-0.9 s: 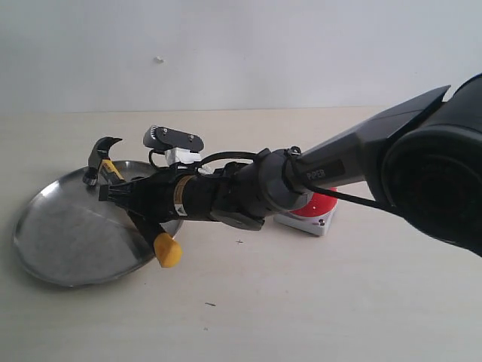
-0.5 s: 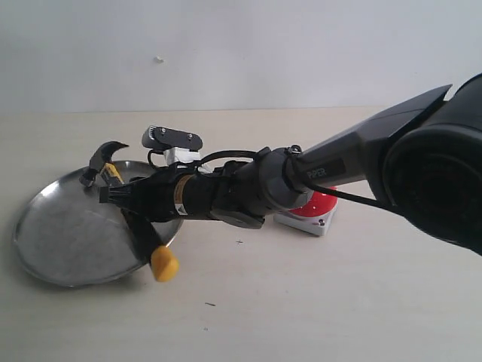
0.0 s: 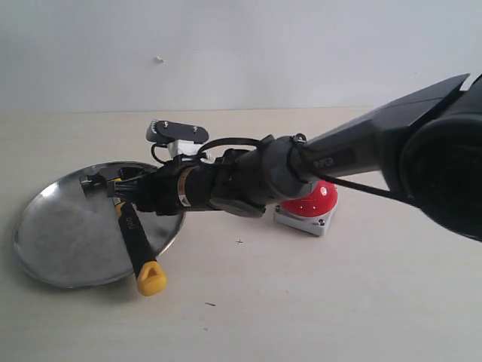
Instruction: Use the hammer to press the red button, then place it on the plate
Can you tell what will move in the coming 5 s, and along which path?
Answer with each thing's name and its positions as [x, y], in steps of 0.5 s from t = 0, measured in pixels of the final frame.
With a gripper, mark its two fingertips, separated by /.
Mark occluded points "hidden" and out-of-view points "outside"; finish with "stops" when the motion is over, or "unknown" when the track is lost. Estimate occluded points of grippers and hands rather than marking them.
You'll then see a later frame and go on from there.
black robot gripper: [108, 189]/[123, 173] [155, 146]/[166, 137] [213, 191]/[222, 158] [240, 233]/[248, 183] [309, 201]/[320, 161] outside outside outside outside outside outside

